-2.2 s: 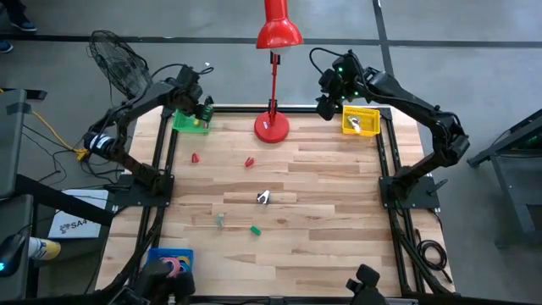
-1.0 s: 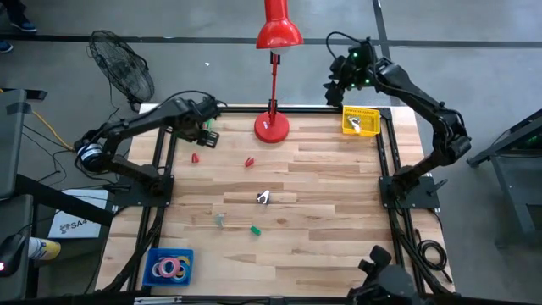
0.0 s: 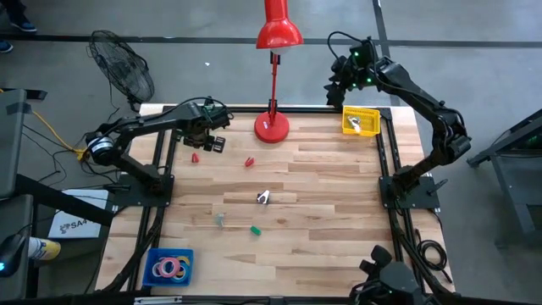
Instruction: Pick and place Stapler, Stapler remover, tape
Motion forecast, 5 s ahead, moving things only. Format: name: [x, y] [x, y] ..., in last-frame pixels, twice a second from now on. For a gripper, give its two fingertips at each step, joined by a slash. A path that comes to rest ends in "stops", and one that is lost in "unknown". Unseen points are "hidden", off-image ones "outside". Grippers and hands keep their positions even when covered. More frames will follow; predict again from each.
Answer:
small red stapler: [195, 158] [195, 158] [195, 158] [195, 158] [194, 158] [194, 158] [194, 158] [194, 158] [196, 158] [208, 144] [206, 128]
robot's left gripper: [197, 145]/[204, 147] [198, 157]/[206, 158] [193, 160]/[201, 160] [192, 157]/[200, 155] [187, 157]/[195, 155] [191, 152]/[199, 151] [189, 158]/[197, 157] [191, 159]/[198, 159] [196, 159]/[199, 159] [209, 143]/[212, 144] [217, 121]/[220, 122]
robot's right gripper: [324, 88]/[328, 81] [325, 90]/[329, 83] [325, 91]/[329, 84] [325, 91]/[329, 84] [325, 99]/[329, 93] stops

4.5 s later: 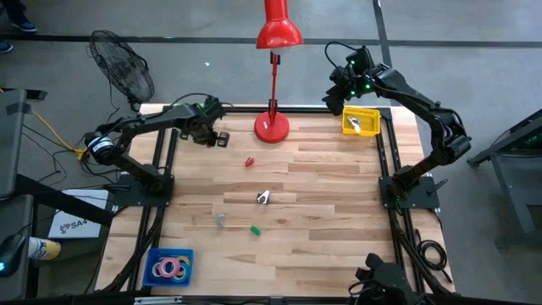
small red stapler: [208, 144] [206, 128] [202, 124] [198, 123] [198, 123] [198, 124] [198, 125] hidden hidden hidden hidden
robot's left gripper: [209, 143]/[212, 144] [217, 121]/[220, 122] [213, 110]/[216, 110] [199, 113]/[202, 113] [198, 115]/[203, 115] [197, 118]/[206, 117] [213, 114]/[221, 117] [231, 125]/[235, 131] [240, 140]/[244, 147] [242, 155]/[249, 161] [248, 156]/[258, 165]

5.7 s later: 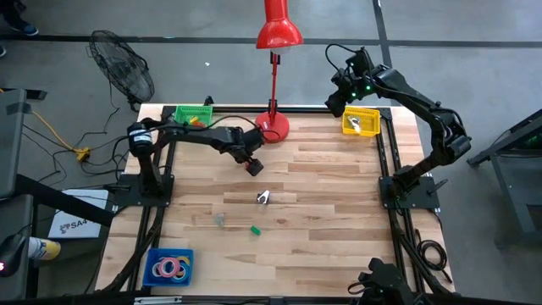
small red stapler: [249, 162] hidden hidden hidden [196, 124] [196, 124] [196, 125] [195, 125] [195, 125] hidden hidden
robot's left gripper: [245, 157]/[255, 168] [246, 162]/[250, 167] [243, 155]/[245, 158] [225, 130]/[228, 132] [203, 119]/[206, 120] [199, 120]/[204, 122] [195, 120]/[205, 124] [202, 116]/[210, 123] [216, 123]/[221, 134] [235, 143]/[233, 154] [234, 158]/[230, 170]
robot's right gripper: [325, 104]/[329, 98] [325, 104]/[330, 98] [325, 103]/[329, 98] [324, 101]/[328, 96] [324, 98]/[328, 92] [325, 96]/[330, 90] [325, 96]/[330, 90] [325, 97]/[330, 91] [324, 108]/[328, 103] [323, 122]/[328, 116] [318, 137]/[322, 131]

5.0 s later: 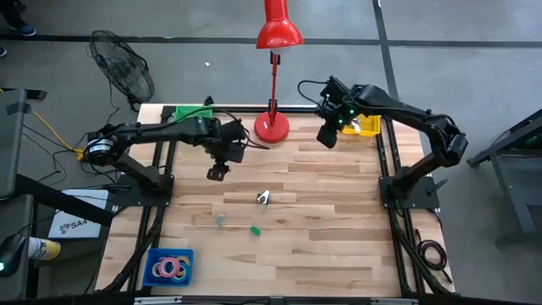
pale teal staple remover: [220, 220] [220, 220] [220, 220] hidden hidden hidden hidden [239, 191] [239, 191] hidden hidden
robot's left gripper: [234, 158]/[230, 170] [219, 181]/[226, 190] [206, 202]/[218, 207] [212, 220]/[225, 224] [214, 221]/[225, 226] [214, 217]/[226, 220] [220, 220]/[222, 221] [220, 221]/[221, 222] [217, 219]/[217, 220] [215, 214]/[221, 219] [218, 201]/[228, 210]

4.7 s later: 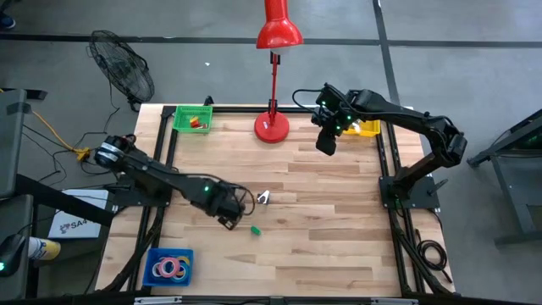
robot's left gripper: [216, 207]/[225, 215] [221, 198]/[231, 207] [233, 188]/[243, 197] [232, 192]/[242, 201] [234, 194]/[245, 202] [235, 194]/[246, 202] [238, 194]/[244, 198] [238, 194]/[242, 196] [241, 182]/[243, 186] [253, 169]/[255, 173] [263, 165]/[265, 170]
robot's right gripper: [317, 144]/[319, 137] [318, 145]/[320, 137] [318, 145]/[321, 138] [318, 145]/[321, 138] [319, 146]/[322, 139] [320, 146]/[322, 139] [320, 146]/[323, 139] [320, 146]/[323, 139] [315, 150]/[315, 142] [293, 158]/[290, 149] [285, 164]/[280, 153]

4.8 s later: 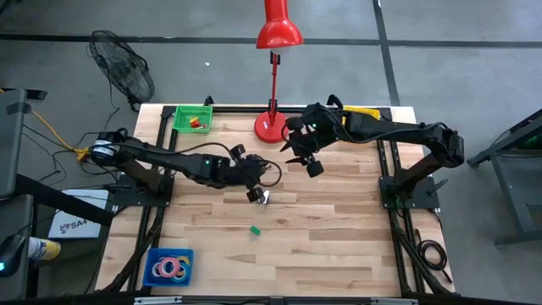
robot's left gripper: [262, 166]/[264, 170] [265, 165]/[267, 169] [264, 165]/[266, 169] [264, 165]/[266, 169] [264, 165]/[266, 169] [264, 166]/[266, 170] [264, 167]/[266, 172] [263, 163]/[267, 174] [258, 160]/[262, 172] [256, 152]/[259, 163] [255, 146]/[257, 158]
robot's right gripper: [285, 162]/[281, 152] [280, 169]/[273, 153] [274, 171]/[267, 156] [272, 173]/[265, 158] [272, 172]/[267, 161] [272, 170]/[269, 163] [271, 169]/[270, 164] [281, 165]/[280, 160] [315, 141]/[316, 137] [345, 118]/[348, 116] [355, 122]/[360, 119]

